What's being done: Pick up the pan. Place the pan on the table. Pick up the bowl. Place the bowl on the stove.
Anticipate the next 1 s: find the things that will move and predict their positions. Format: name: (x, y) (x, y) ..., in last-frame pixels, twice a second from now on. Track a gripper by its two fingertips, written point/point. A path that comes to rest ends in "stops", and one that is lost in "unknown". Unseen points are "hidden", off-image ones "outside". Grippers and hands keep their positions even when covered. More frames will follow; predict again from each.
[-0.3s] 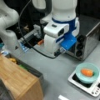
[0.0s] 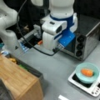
gripper: (56, 51)/(66, 42) (48, 43)/(58, 35) (43, 42)/(53, 35)

